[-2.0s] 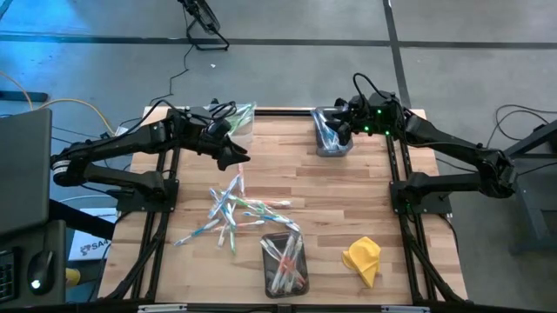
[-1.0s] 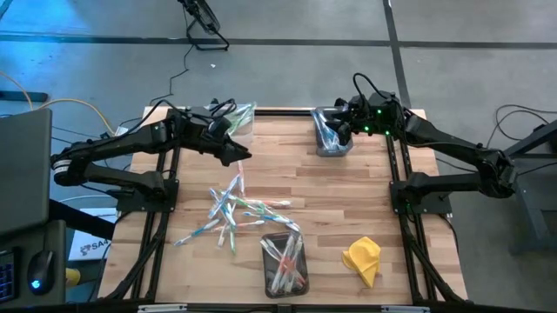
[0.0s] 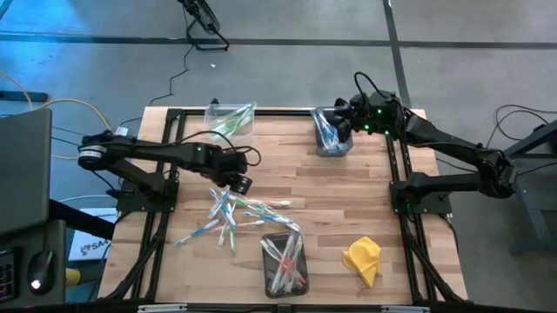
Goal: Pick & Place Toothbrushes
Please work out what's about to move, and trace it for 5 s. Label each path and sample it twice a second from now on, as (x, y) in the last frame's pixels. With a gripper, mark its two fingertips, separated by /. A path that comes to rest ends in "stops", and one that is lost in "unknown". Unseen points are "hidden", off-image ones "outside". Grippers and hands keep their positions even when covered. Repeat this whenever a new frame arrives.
blue wrapped toothbrush: (224, 197) (224, 197) (224, 197) (224, 197) (224, 197) (224, 197) (225, 198) (226, 200) (246, 169) (293, 106) (293, 108)
robot's left gripper: (232, 183)/(240, 186) (227, 183)/(234, 186) (231, 183)/(238, 187) (231, 186)/(238, 190) (231, 186)/(238, 190) (231, 186)/(238, 190) (234, 189)/(235, 190) (237, 189)/(237, 189) (263, 149)/(263, 149) (299, 97)/(299, 97) (300, 97)/(300, 97)
robot's right gripper: (326, 119)/(333, 113) (327, 117)/(334, 111) (327, 118)/(334, 111) (327, 117)/(334, 111) (327, 118)/(334, 111) (327, 118)/(334, 111) (327, 118)/(334, 111) (327, 118)/(334, 111) (327, 118)/(334, 111) (320, 128)/(321, 119) (300, 126)/(301, 115)

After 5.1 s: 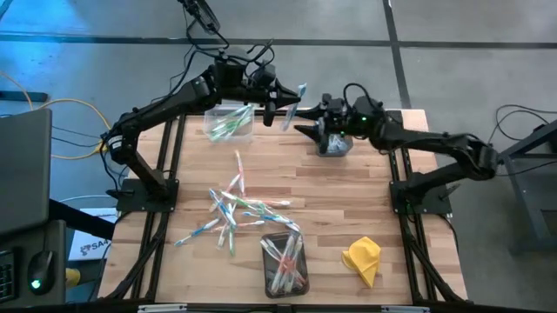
blue wrapped toothbrush: (293, 108) (298, 112) (300, 115) (300, 115) (301, 116) (301, 116) (312, 109) (330, 111) (332, 118) (327, 126) (326, 128)
robot's left gripper: (300, 98)/(300, 99) (306, 105)/(306, 105) (306, 105)/(307, 106) (306, 104)/(307, 108) (306, 101)/(307, 110) (305, 103)/(306, 112) (291, 100)/(293, 111) (290, 108)/(292, 118) stops
robot's right gripper: (294, 125)/(296, 114) (287, 127)/(287, 118) (287, 124)/(287, 123) (287, 125)/(287, 124) (287, 126)/(287, 125) (287, 125)/(287, 124) (298, 117)/(298, 117) (328, 115)/(328, 115) (334, 125)/(334, 125) (335, 134)/(335, 134) (333, 136)/(339, 134)

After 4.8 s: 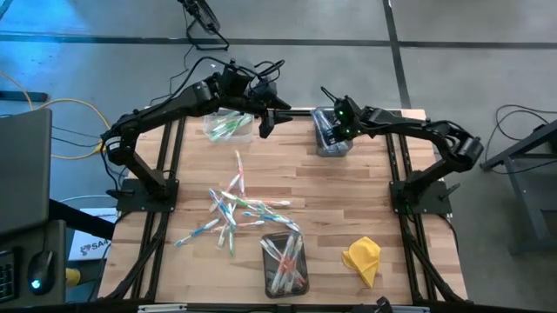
robot's left gripper: (290, 109)/(292, 119) (290, 109)/(292, 119) (290, 109)/(292, 119) (290, 109)/(292, 119) (290, 109)/(292, 118) (255, 134)/(262, 141) (231, 143)/(242, 145) (235, 150)/(246, 152) (227, 153)/(237, 157) (200, 171)/(207, 172) (227, 161)/(233, 161)
robot's right gripper: (334, 135)/(337, 134) (332, 136)/(339, 134) (330, 124)/(337, 122) (326, 111)/(329, 107) (320, 122)/(322, 117) (319, 126)/(320, 120) stops

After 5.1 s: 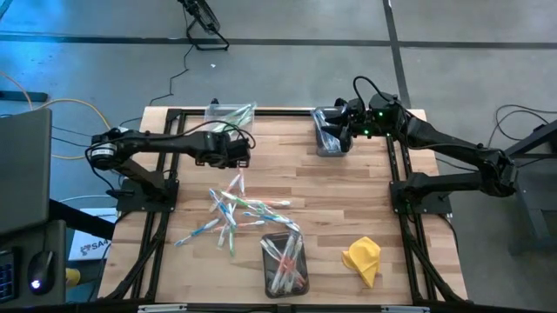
red wrapped toothbrush: (240, 174) (240, 174) (240, 174) (240, 174) (240, 174) (241, 174) (247, 171) (265, 150) (268, 142) (279, 158) (282, 195)
robot's left gripper: (225, 160)/(230, 160) (232, 158)/(242, 157) (232, 158)/(241, 157) (235, 159)/(244, 159) (236, 160)/(243, 160) (239, 162)/(242, 162) (252, 158)/(252, 158) (274, 136)/(274, 136) (285, 123)/(285, 123) (293, 150)/(293, 150) (292, 162)/(292, 162)

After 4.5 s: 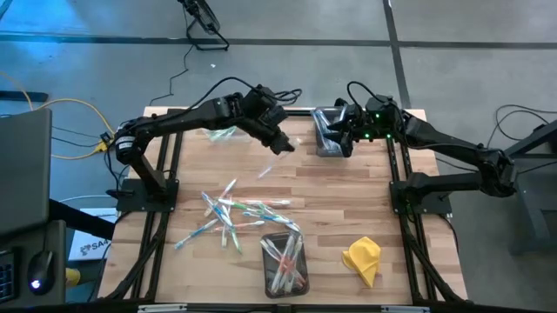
red wrapped toothbrush: (279, 158) (282, 195) (284, 231) (286, 260) (289, 261) (292, 263) stops
robot's left gripper: (293, 150)/(293, 150) (292, 162)/(292, 162) (299, 188)/(299, 188) (305, 229)/(306, 229) (304, 242)/(304, 242) (302, 241)/(302, 241) (300, 236)/(307, 240) (299, 228)/(305, 233) (295, 193)/(300, 198) (295, 180)/(299, 185) (292, 170)/(296, 175)
robot's right gripper: (323, 135)/(327, 128) (326, 129)/(330, 122) stops

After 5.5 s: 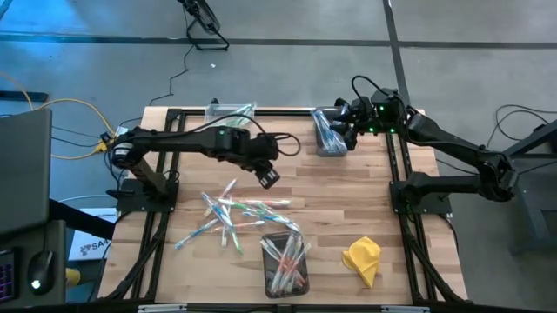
robot's left gripper: (264, 162)/(269, 168) (250, 157)/(255, 163) (264, 179)/(267, 185) (241, 177)/(246, 182) (221, 177)/(226, 178) (221, 177)/(227, 178) (223, 176)/(229, 178) (228, 179)/(233, 182) (228, 184)/(233, 187) stops

